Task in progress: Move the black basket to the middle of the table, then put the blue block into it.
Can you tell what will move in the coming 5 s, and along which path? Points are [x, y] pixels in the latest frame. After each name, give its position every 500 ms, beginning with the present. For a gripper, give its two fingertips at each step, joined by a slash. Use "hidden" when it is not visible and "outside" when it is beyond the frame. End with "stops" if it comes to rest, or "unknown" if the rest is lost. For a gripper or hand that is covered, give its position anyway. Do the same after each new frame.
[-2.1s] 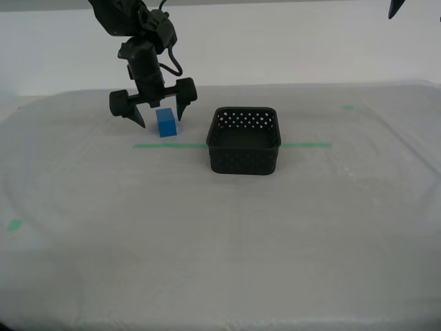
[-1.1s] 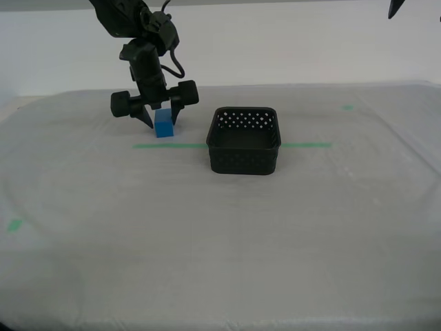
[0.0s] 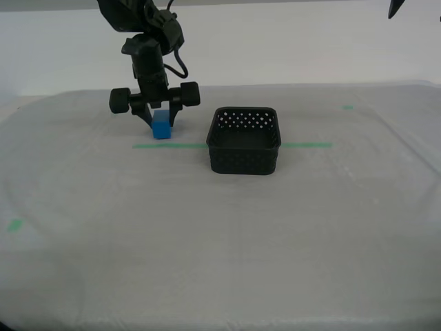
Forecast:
blue block: [161, 124] [170, 103] [192, 106] [217, 114] [243, 123] [242, 125] [241, 126] [242, 133] [243, 139] stops
left gripper: [152, 128]/[172, 126] [160, 107]/[181, 105] [182, 110]/[203, 108] [206, 118]/[229, 116] [231, 126]/[254, 125] [230, 128]/[253, 126] [229, 128]/[252, 126] [228, 130]/[256, 128] [225, 128]/[260, 126] [223, 122]/[263, 120] [200, 106]/[244, 104]

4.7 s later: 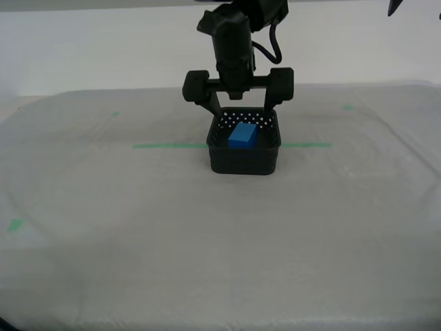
left gripper: [223, 119]/[265, 118] [184, 96]/[229, 94] [146, 73]/[194, 70] [108, 58]/[157, 55] [71, 47]/[120, 44] [46, 39]/[94, 36] [39, 34]/[86, 30] stops

